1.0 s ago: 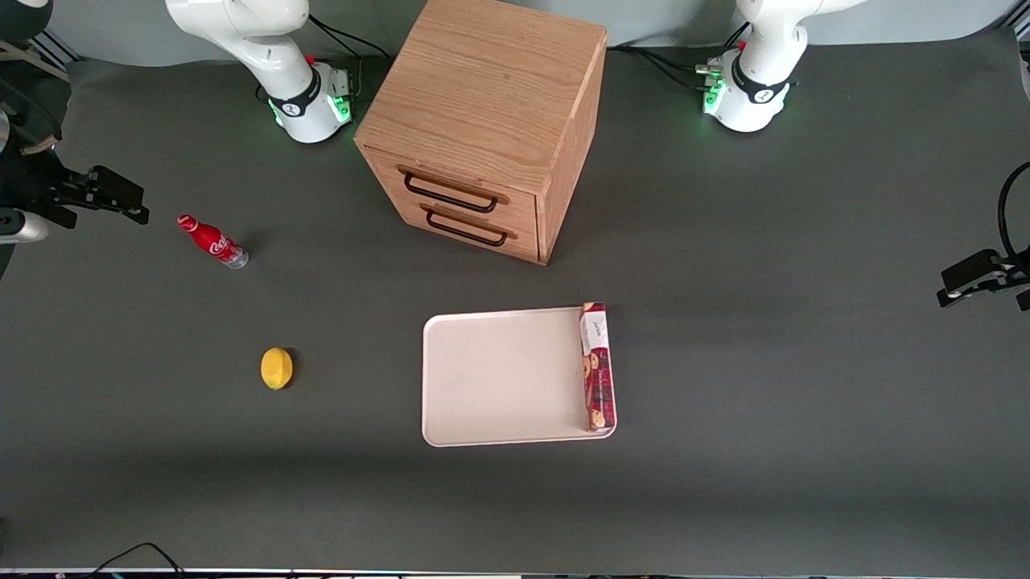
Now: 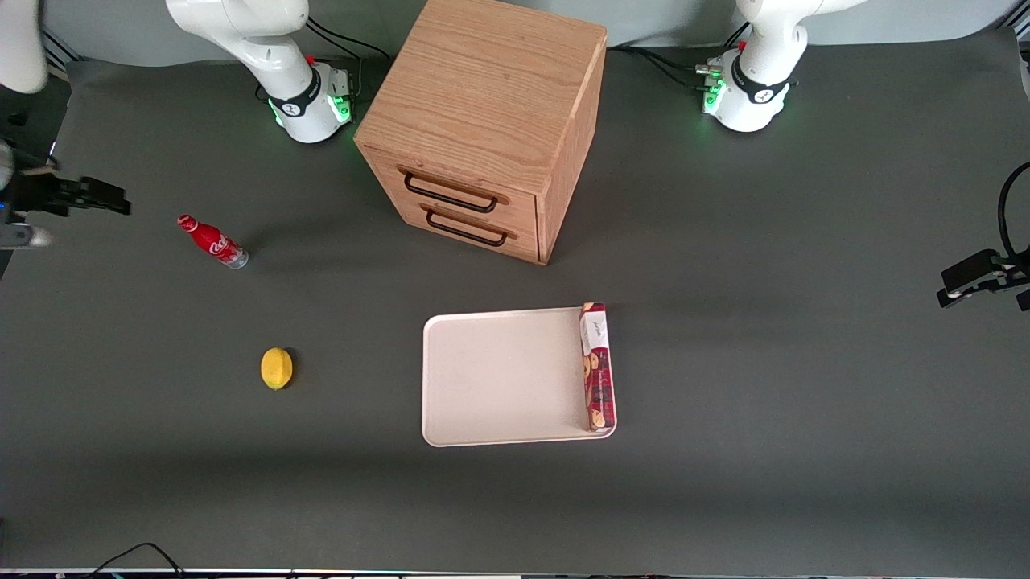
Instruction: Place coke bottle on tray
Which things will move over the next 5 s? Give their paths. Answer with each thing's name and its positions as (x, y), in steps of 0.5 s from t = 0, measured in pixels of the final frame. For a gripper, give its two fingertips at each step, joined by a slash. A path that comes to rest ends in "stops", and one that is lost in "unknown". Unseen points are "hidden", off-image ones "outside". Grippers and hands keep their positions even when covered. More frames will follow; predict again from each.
red coke bottle: (214, 243) (214, 243) (214, 243) (210, 245) (204, 248) (215, 258) (352, 316) (426, 351) (438, 357) stops
gripper: (74, 211)/(130, 210) (168, 226)/(212, 225) (178, 231)/(218, 229) (192, 230)/(206, 229) (162, 225)/(177, 224) (163, 231)/(181, 227) (328, 301)/(345, 303) (414, 347)/(428, 353) (414, 352)/(439, 361) (309, 300)/(366, 314) (90, 153)/(163, 155)

